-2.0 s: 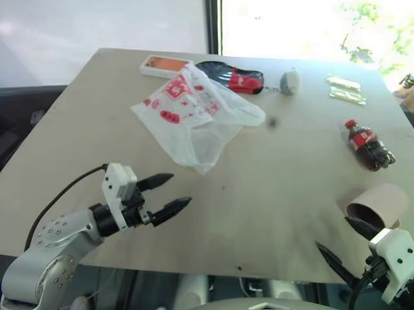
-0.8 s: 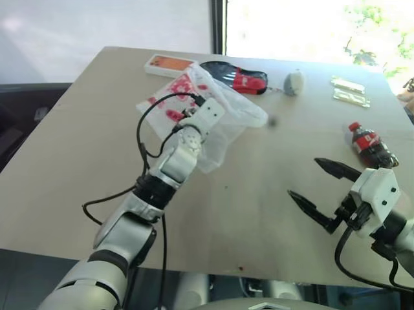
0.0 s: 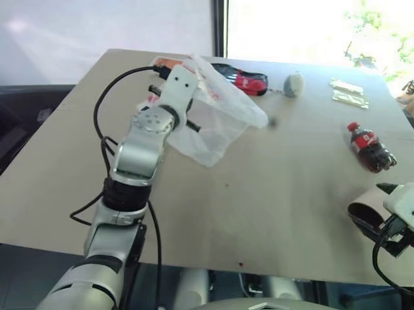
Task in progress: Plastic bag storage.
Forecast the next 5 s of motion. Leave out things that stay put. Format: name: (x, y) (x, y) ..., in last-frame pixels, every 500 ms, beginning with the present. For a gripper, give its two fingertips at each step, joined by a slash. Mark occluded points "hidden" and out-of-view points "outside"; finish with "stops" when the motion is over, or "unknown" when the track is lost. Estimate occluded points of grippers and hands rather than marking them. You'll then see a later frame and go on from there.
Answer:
white plastic bag with red print: (204, 113) (206, 112) (204, 116) (197, 112) (184, 118) (177, 128) (202, 136) (199, 147) (204, 141) (206, 140) (208, 139)
pale pink mug: (379, 209) (385, 207) (283, 167) (230, 156) (238, 134) (220, 136) (215, 142) (204, 144) (214, 153) (216, 155) (218, 156)
small cola bottle: (372, 148) (372, 147) (363, 144) (371, 146) (369, 144) (369, 144) (367, 143) (369, 144) (368, 143) (366, 142) (364, 141)
left gripper: (192, 84)/(197, 88) (202, 87)/(206, 91) (206, 106)/(207, 109) (174, 128)/(176, 130) (179, 136)/(181, 139) (180, 120)/(182, 123) (205, 134)/(206, 136) (212, 124)/(213, 127) (204, 106)/(206, 109) (208, 104)/(209, 107) (211, 102)/(212, 105)
right gripper: (349, 216)/(376, 185) (365, 210)/(377, 196) (285, 157)/(289, 147) (230, 141)/(232, 134) (237, 125)/(242, 116) (223, 123)/(225, 116) (213, 132)/(218, 126) (202, 134)/(209, 122) (249, 134)/(269, 108) (300, 141)/(315, 119) (351, 147)/(361, 130)

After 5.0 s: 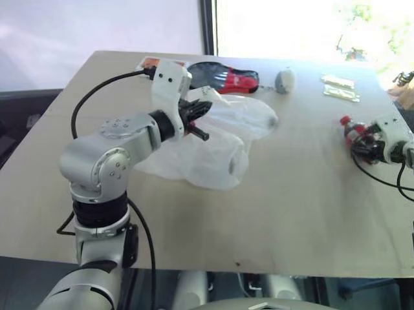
white plastic bag with red print: (208, 139) (208, 136) (202, 143) (204, 145) (205, 145) (199, 147) (194, 142) (194, 146) (193, 142) (192, 141) (195, 127)
pale pink mug: (218, 156) (218, 158) (206, 169) (208, 172) (210, 171) (207, 175) (207, 170) (205, 173) (207, 169) hidden hidden
small cola bottle: (364, 141) (261, 141) (202, 127) (196, 132) (197, 132) (195, 134) (197, 133) (196, 134) (197, 134) hidden hidden
left gripper: (211, 102)/(212, 105) (217, 98)/(219, 101) (225, 105)/(226, 108) (211, 108)/(212, 110) (215, 105)/(216, 108) (204, 112)/(212, 119) (215, 147)/(226, 185) (231, 167)/(237, 200) (231, 190)/(239, 219) (239, 182)/(247, 210) (248, 174)/(250, 178)
right gripper: (351, 147)/(361, 130) (252, 156)/(260, 136) (196, 134)/(203, 119) (231, 137)/(247, 107) (256, 132)/(261, 118) (263, 116)/(266, 112) (261, 118)/(265, 114) (261, 118)/(264, 115) (259, 120)/(262, 116) (255, 120)/(258, 116) (255, 120)/(258, 116)

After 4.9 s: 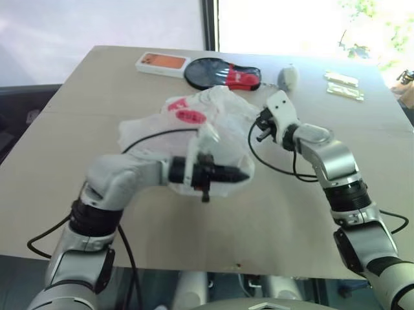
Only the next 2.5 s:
white plastic bag with red print: (193, 138) (206, 84) (223, 39) (244, 107) (246, 142) (245, 143)
pale pink mug: hidden hidden (238, 27) (240, 95) (240, 126) (241, 121)
small cola bottle: hidden hidden (256, 63) (252, 121) (253, 148) (255, 150)
left gripper: (248, 174)/(250, 178) outside outside (197, 107)/(199, 110) (188, 136)/(189, 139) (176, 150)/(179, 153)
right gripper: (255, 120)/(258, 116) outside outside (299, 125)/(303, 123) (294, 176)/(308, 172) (296, 192)/(311, 181)

